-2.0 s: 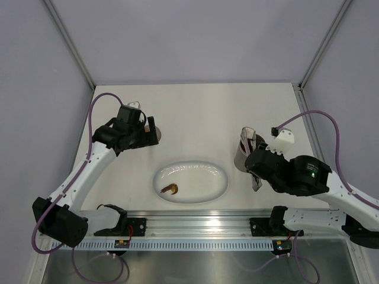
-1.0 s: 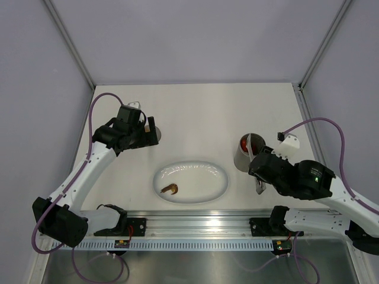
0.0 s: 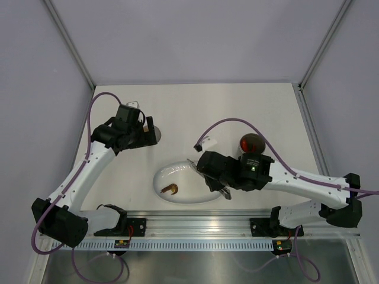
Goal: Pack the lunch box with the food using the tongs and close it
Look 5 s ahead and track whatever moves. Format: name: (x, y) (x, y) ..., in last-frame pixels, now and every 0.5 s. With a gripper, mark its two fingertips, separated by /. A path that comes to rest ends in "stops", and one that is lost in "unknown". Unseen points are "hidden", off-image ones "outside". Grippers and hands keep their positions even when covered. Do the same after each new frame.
metal tongs: (208, 178) (186, 193) (184, 193) (186, 193) (188, 194) (193, 187) (214, 172) (236, 157) (247, 157) (254, 160) (256, 163)
brown shrimp: (170, 189) (170, 189) hidden hidden (172, 189) hidden hidden (232, 134) (241, 138) (249, 141) (252, 144)
robot's right gripper: (207, 182)/(212, 179) (186, 202)/(192, 195) (185, 203)/(192, 193) (186, 199)/(194, 189) (188, 199)/(194, 192) (192, 191)/(194, 189) (211, 170)/(214, 168) (238, 159)/(241, 158) (246, 160)/(250, 160) (254, 164)/(257, 165) (251, 164)/(260, 165)

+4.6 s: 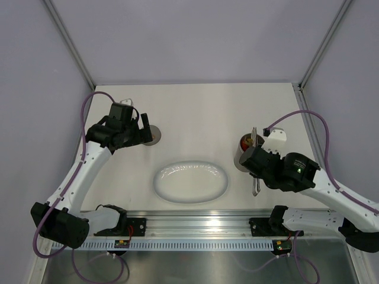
metal tongs: (255, 160) (256, 164) (258, 155) (254, 136) (266, 116) (274, 117) (273, 121) stops
robot's left gripper: (130, 142)/(151, 138) (130, 142)/(151, 138) (130, 142)/(151, 137) (131, 142)/(152, 137) (131, 142)/(152, 137) (131, 144)/(152, 139) (129, 144)/(150, 139) (130, 144)/(151, 139) (136, 139)/(152, 135) (141, 134)/(154, 128) (142, 135)/(153, 130)
robot's right gripper: (254, 164)/(257, 165) (251, 164)/(260, 166) (255, 155)/(258, 156) (250, 138)/(253, 138) (267, 116)/(270, 117) (274, 125)/(276, 125) (271, 125)/(280, 127) (266, 116)/(283, 120) (272, 101)/(290, 109) (268, 109)/(286, 117) (265, 114)/(281, 122)

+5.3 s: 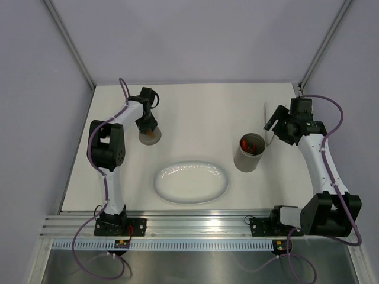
brown shrimp: (252, 149) (252, 149) (252, 149) (252, 149) (240, 139) (236, 135) (224, 135) hidden hidden hidden hidden
grey cylindrical lunch box: (249, 153) (249, 153) (249, 153) (249, 153) (238, 143) (235, 140) (222, 139) (216, 138) (211, 138) (207, 138) (207, 138)
round grey lid with tan handle: (150, 135) (150, 134) (150, 127) (157, 120) (171, 116) (181, 113) (192, 118) (205, 122) (210, 124) (207, 125) (207, 127)
robot's left gripper: (146, 133)/(151, 130) (148, 131)/(149, 131) (148, 124)/(148, 124) (155, 117)/(155, 117) (169, 112)/(169, 112) (178, 110)/(179, 110) (190, 116)/(191, 116) (208, 113)/(208, 113) (208, 121)/(208, 121) (206, 122)/(206, 122) (207, 125)/(207, 125)
robot's right gripper: (265, 128)/(279, 137) (269, 143)/(276, 150) (274, 150)/(276, 153) (263, 162)/(264, 164) (242, 151)/(243, 152) (255, 137)/(257, 140) (233, 138)/(235, 140) (248, 134)/(251, 137) (222, 142)/(225, 145) (223, 139)/(226, 142) (227, 140)/(230, 142)

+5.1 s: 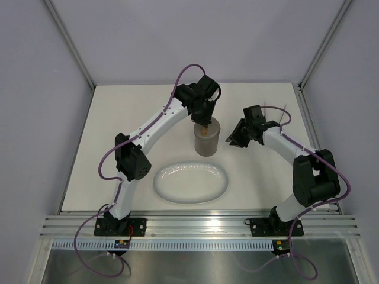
round grey lid with tan handle: (207, 128) (207, 128) (208, 127) (209, 127) (210, 126) (210, 126) (211, 126) (211, 125) stops
robot's left gripper: (207, 125)/(207, 125) (205, 124)/(211, 125) (205, 123)/(213, 125) (204, 123)/(215, 125) (207, 120)/(218, 123) (205, 118)/(217, 121) (205, 111)/(218, 114) (206, 117)/(217, 120) (207, 101)/(220, 104) (211, 117)/(222, 121) (207, 105)/(219, 108)
robot's right gripper: (227, 141)/(230, 143) (227, 140)/(231, 142) (230, 139)/(233, 141) (233, 134)/(238, 137) (234, 134)/(238, 137) stops

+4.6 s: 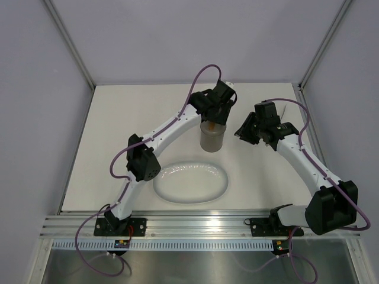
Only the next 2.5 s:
robot's left gripper: (211, 117)/(221, 121) (207, 100)/(219, 103) (212, 117)/(223, 120) (205, 108)/(218, 112) (163, 121)/(186, 126) (136, 150)/(160, 151)
robot's right gripper: (236, 134)/(241, 137) (236, 134)/(241, 137) (237, 136)/(241, 139) (239, 135)/(247, 140) (252, 137)/(271, 147) (266, 147)/(287, 157)

